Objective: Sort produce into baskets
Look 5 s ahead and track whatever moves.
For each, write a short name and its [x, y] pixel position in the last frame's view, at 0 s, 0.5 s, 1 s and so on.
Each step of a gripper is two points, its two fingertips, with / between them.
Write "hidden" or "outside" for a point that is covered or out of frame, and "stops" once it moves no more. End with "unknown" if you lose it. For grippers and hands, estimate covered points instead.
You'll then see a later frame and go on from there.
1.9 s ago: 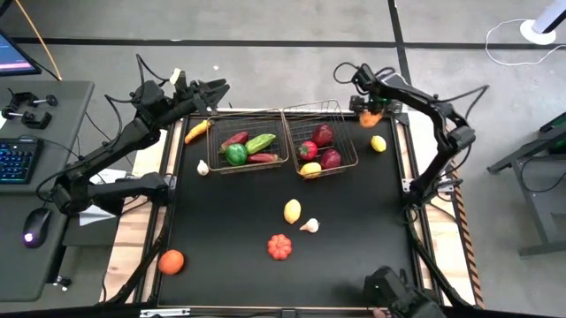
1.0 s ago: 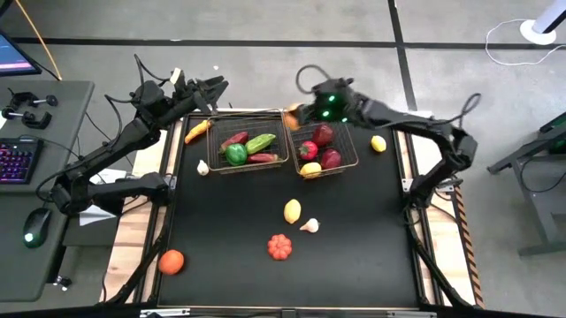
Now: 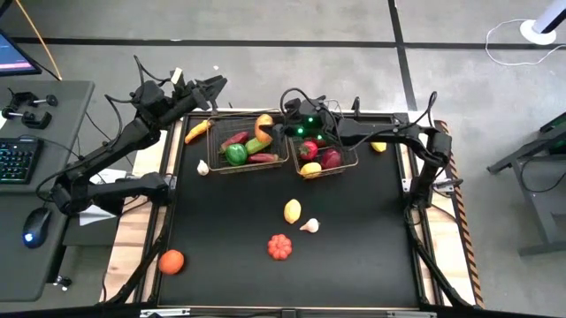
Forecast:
orange-brown potato: [264, 128] [267, 145] [270, 147] stops
robot's left gripper: [222, 76]/[226, 79] [222, 76]/[226, 79] [232, 89]/[234, 93] [244, 182]/[250, 190] [192, 219]/[200, 234] [164, 244]/[168, 263] [165, 254]/[173, 271] [171, 250]/[182, 269] [168, 250]/[181, 269] [166, 253]/[177, 273] [162, 258]/[172, 278]
robot's right gripper: [260, 126]/[270, 119] [262, 132]/[273, 124] [264, 123]/[273, 114] [280, 116]/[288, 104] [281, 159]/[290, 144] [281, 186]/[292, 170] [287, 202]/[297, 183] stops

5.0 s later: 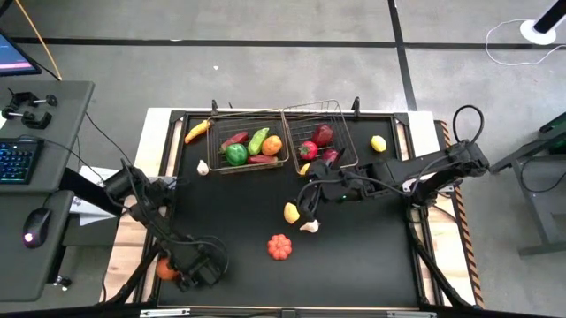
round orange: [169, 268] [206, 248] [233, 208] [253, 157] [286, 138] [312, 120] [309, 119] [307, 130] [304, 131] stops
robot's left gripper: [162, 258]/[172, 278] [186, 264]/[192, 282] [229, 193]/[237, 211] [264, 162]/[270, 178] [304, 138]/[312, 148] [308, 120]/[320, 126] [306, 113]/[318, 119] [307, 113]/[317, 120] [275, 77]/[283, 93] [263, 84]/[269, 103] [259, 81]/[268, 99]
robot's right gripper: [288, 199]/[298, 180] [292, 198]/[304, 179] [296, 164]/[313, 150] [306, 147]/[326, 137] [334, 124]/[357, 118] [339, 122]/[361, 110] [343, 116]/[365, 104] [344, 113]/[366, 103] [363, 104]/[386, 101] [370, 139]/[390, 138] [371, 138]/[391, 139]

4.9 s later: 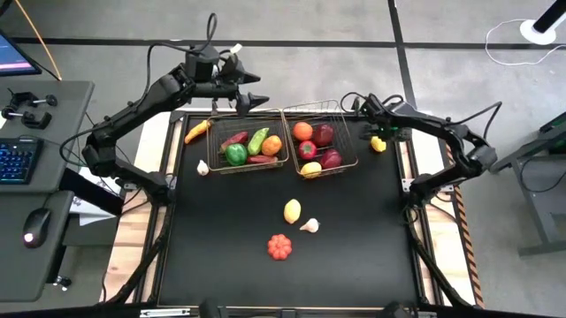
small yellow lemon: [378, 143] [378, 143] [373, 128] [367, 113] [336, 123] [317, 136] [317, 151] hidden [318, 159] stops
robot's left gripper: [260, 79]/[268, 98] [259, 82]/[268, 97] [259, 84]/[269, 98] [259, 78]/[270, 94] [254, 91]/[265, 104] [254, 92]/[265, 105] [254, 92]/[265, 105] [255, 89]/[266, 103] [248, 113]/[258, 127] [250, 127]/[257, 144] [248, 131]/[255, 153]
robot's right gripper: [371, 137]/[391, 138] [368, 140]/[387, 142] [369, 144]/[382, 144] [371, 115]/[382, 116] [320, 122]/[327, 120] [310, 132]/[318, 128] [305, 127]/[315, 116] [304, 197]/[299, 176] [305, 217]/[293, 199] [296, 220]/[284, 203] [291, 208]/[286, 197]

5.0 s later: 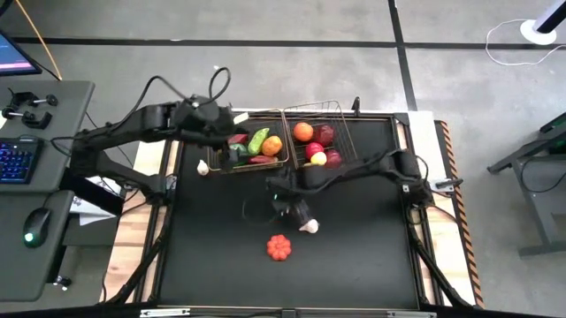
orange-brown potato: [272, 146] [272, 146] [272, 146] [272, 146] [272, 146] [272, 146] [278, 145] [284, 144] stops
round orange: [302, 132] [302, 132] [302, 132] [302, 132] [302, 132] [302, 132] [308, 131] [314, 130] stops
small yellow lemon: [318, 159] [318, 159] [318, 159] [318, 159] [322, 162] [322, 163] [326, 162] [331, 161] stops
pale yellow lemon: hidden [314, 142] [323, 132] [325, 130] [331, 143] [333, 143] [339, 143] [344, 142] stops
wide wire basket: [248, 141] [248, 141] [248, 141] [248, 141] [248, 141] [249, 141] [255, 140] [261, 139] stops
narrow wire basket: [319, 140] [319, 140] [319, 140] [319, 140] [319, 140] [320, 140] [326, 139] [332, 138] stops
robot's left gripper: [248, 131]/[255, 153] [243, 142]/[254, 162] [243, 132]/[256, 144] [208, 135]/[227, 140] [175, 139]/[198, 140] [182, 142]/[205, 141] [197, 140]/[218, 140] [187, 146]/[208, 147] [196, 158]/[209, 173] stops
robot's right gripper: [291, 208]/[286, 197] [315, 153]/[318, 138] [320, 142]/[331, 134] [317, 135]/[329, 128] [311, 138]/[328, 131] [308, 134]/[322, 125] [305, 122]/[319, 111] [305, 121]/[319, 110] [304, 121]/[319, 111] [303, 123]/[317, 114] [301, 127]/[315, 117]

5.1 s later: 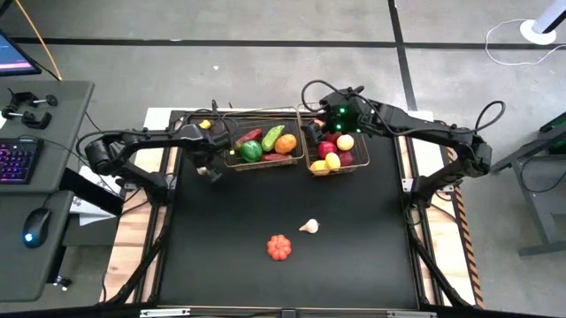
white garlic bulb: [203, 168] hidden [211, 139] [226, 133] [241, 127] [270, 142] [286, 154] [288, 154] [289, 155] [292, 154] [294, 154]
robot's left gripper: [196, 162]/[207, 174] [200, 164]/[203, 167] [207, 143]/[211, 145] [231, 127]/[234, 129] [239, 123]/[242, 126] [246, 121]/[254, 130] [190, 97]/[206, 103] [191, 114]/[204, 122] [192, 121]/[205, 127] [193, 128]/[206, 135] [198, 123]/[201, 124]
robot's right gripper: [301, 127]/[315, 117] [301, 127]/[316, 117] [301, 127]/[316, 117] [301, 126]/[316, 117] [300, 121]/[315, 112] [300, 121]/[315, 112] [300, 121]/[315, 112] [296, 126]/[311, 117] [295, 137]/[309, 126] stops

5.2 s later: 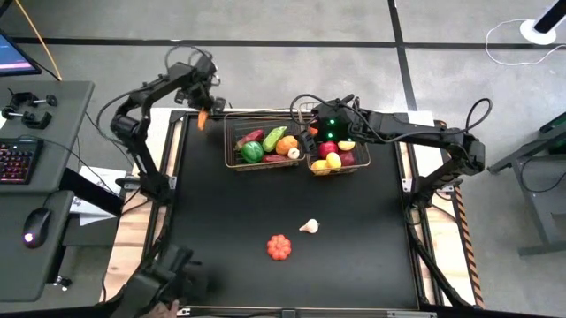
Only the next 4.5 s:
orange carrot: [203, 113] [232, 101] [256, 131] [275, 152] [281, 151] stops
pinkish garlic bulb: [310, 226] [310, 226] [310, 226] [310, 226] [310, 226] hidden hidden hidden hidden [274, 122]
robot's left gripper: [203, 112]/[206, 113] [218, 77]/[222, 77] [261, 134]/[265, 137] [259, 128]/[268, 134] [250, 120]/[255, 129] [233, 108]/[240, 117] [232, 114]/[239, 122] [232, 114]/[239, 122] [226, 100]/[230, 109] [207, 99]/[209, 109]
robot's right gripper: [294, 136]/[309, 126] [293, 133]/[308, 122] [294, 131]/[309, 121] [304, 123]/[317, 112] [319, 188]/[327, 172] [319, 233]/[316, 211] [314, 240]/[310, 219] [311, 231]/[309, 217] [293, 189]/[292, 181] [273, 128]/[278, 122]

